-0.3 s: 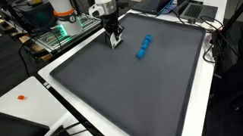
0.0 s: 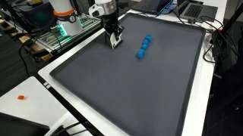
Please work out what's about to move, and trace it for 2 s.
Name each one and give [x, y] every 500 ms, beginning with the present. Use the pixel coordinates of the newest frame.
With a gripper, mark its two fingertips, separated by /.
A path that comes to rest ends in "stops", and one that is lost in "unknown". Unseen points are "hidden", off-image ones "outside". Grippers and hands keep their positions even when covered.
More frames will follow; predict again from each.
gripper: [117, 40]/[117, 40] [114, 39]/[121, 40] [111, 30]/[126, 27] [113, 20]/[128, 15] [119, 15]/[132, 9]

